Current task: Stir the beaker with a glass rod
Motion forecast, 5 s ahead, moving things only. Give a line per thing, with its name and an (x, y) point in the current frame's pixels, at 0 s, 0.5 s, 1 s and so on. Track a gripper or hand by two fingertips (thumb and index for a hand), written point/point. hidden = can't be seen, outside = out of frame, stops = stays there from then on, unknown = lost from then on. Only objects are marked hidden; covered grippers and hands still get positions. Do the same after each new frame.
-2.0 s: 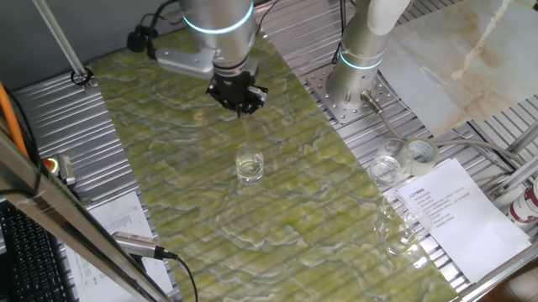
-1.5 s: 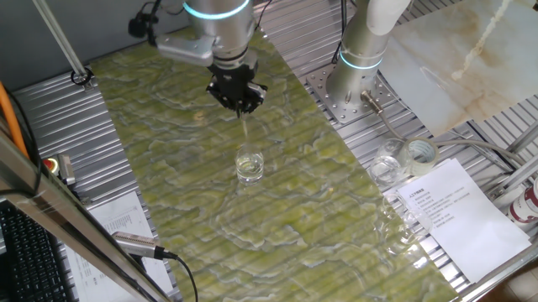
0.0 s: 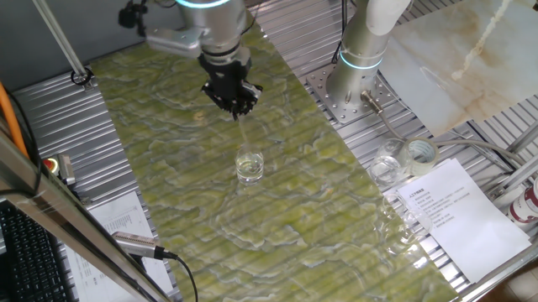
human hand: outside outside outside outside outside outside outside outside (436, 263)/(442, 268) (438, 265)/(443, 264) (440, 268)/(444, 256)

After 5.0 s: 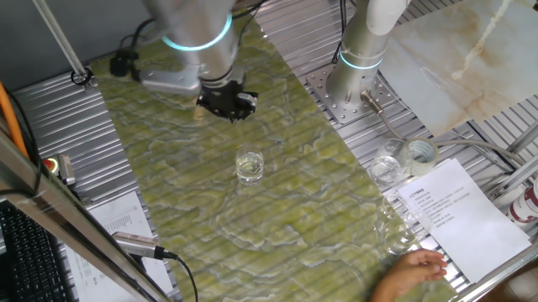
glass rod: (244, 141) (239, 141) (238, 141) (238, 142) (238, 143) (240, 145) (240, 147) (240, 148) (242, 149) (244, 152) (246, 154)
gripper: (236, 119)/(233, 118) (235, 120)/(233, 120) (234, 122)/(232, 121) (234, 122)/(232, 122) (235, 124)/(232, 124) (237, 127)/(234, 127) (238, 128)/(235, 127) (238, 129)/(236, 129) (239, 133)/(236, 133) (242, 136)/(239, 136) (244, 138)/(242, 138)

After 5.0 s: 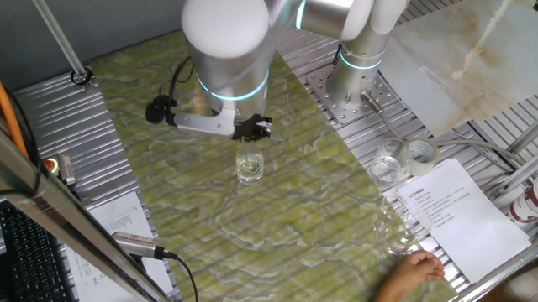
glass rod: (246, 154) (248, 156) (250, 158) hidden hidden hidden hidden hidden (254, 171) stops
human hand: (435, 268)/(442, 264) (322, 208)/(334, 206) (248, 168)/(258, 165) (242, 162)/(254, 155) (244, 164)/(256, 159) (246, 166)/(257, 162) (250, 166)/(257, 163) (254, 165)/(247, 165) (255, 169)/(249, 164) (261, 173)/(252, 169) (298, 196)/(286, 194)
gripper: (244, 138)/(242, 138) (247, 142)/(244, 142) (248, 144)/(245, 143) (250, 146)/(247, 146) (250, 147)/(248, 147) (252, 149)/(248, 149) (255, 151)/(246, 150) (256, 150)/(245, 150) (257, 144)/(239, 143) (242, 131)/(241, 131) (237, 125)/(237, 125)

